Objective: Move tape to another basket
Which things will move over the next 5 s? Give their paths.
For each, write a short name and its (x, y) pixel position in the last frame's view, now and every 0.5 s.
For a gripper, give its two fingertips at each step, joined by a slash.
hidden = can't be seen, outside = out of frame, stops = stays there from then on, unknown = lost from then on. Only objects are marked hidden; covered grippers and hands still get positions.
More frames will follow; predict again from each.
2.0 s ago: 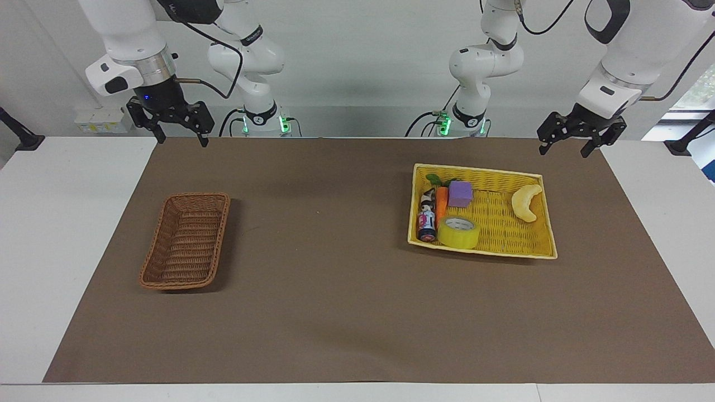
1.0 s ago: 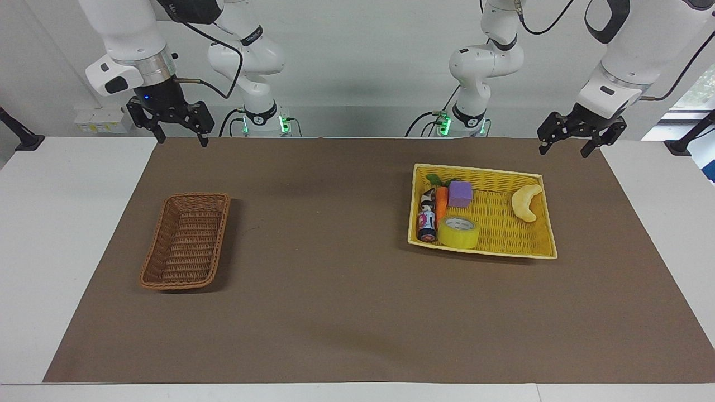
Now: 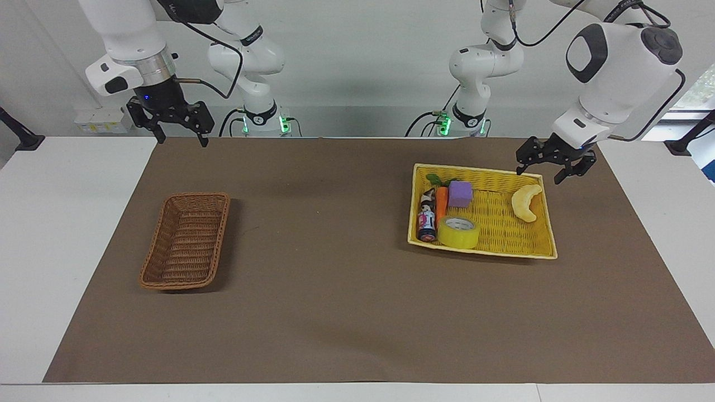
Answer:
yellow tape roll: (458, 232) (458, 232) (458, 232) (460, 230) (464, 220) (459, 202) (398, 187) (338, 167) (309, 160) (297, 154) (283, 151)
robot's left gripper: (520, 174)/(555, 182) (490, 203)/(523, 211) (469, 225)/(498, 233) (471, 234)/(482, 237) (479, 219)/(487, 221) (472, 202)/(479, 202) (411, 185)/(417, 184) (346, 163)/(353, 164) (320, 159)/(326, 160) (307, 152)/(313, 154) (293, 148)/(300, 150)
robot's right gripper: (164, 140)/(204, 144) (164, 140)/(204, 144) (164, 140)/(204, 144) (164, 140)/(204, 144) (164, 140)/(204, 144) (164, 140)/(204, 144) (166, 140)/(205, 143) (222, 147)/(258, 139) (262, 155)/(293, 137) (263, 162)/(294, 142) (267, 163)/(291, 147)

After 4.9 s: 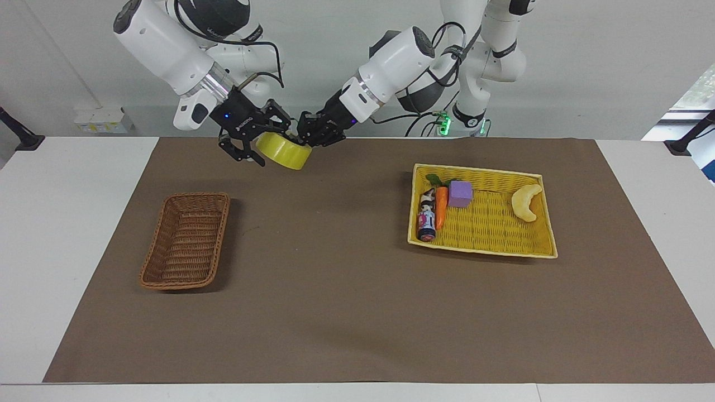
yellow tape roll: (284, 151) (282, 152) (258, 164) (231, 176) (202, 209) (189, 226) (185, 237) (183, 241) (179, 243) stops
robot's left gripper: (294, 148)/(301, 151) (292, 149)/(299, 152) (294, 137)/(315, 146) (368, 175)/(392, 175) (461, 204)/(489, 201) (502, 190)/(538, 189) (510, 174)/(547, 171) (526, 172)/(559, 172) (551, 159)/(587, 159) (543, 149)/(580, 150) (551, 150)/(588, 150)
robot's right gripper: (265, 163)/(293, 143) (277, 159)/(281, 156) (255, 166)/(255, 166) (227, 178)/(227, 178) (195, 216)/(195, 216) (187, 225)/(187, 225) (186, 240)/(191, 239) (174, 242)/(194, 236) (153, 241)/(180, 234) (166, 229)/(200, 227) (167, 199)/(205, 200)

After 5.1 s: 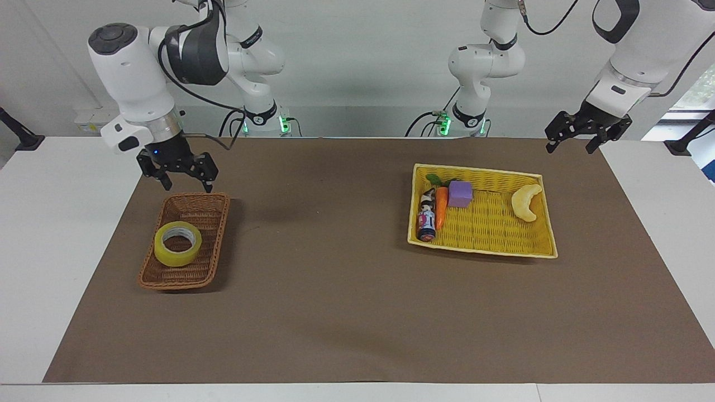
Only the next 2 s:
robot's right gripper: (170, 188)/(208, 190) (171, 148)/(211, 153) (176, 149)/(213, 155) (197, 147)/(235, 152) (181, 146)/(220, 150)

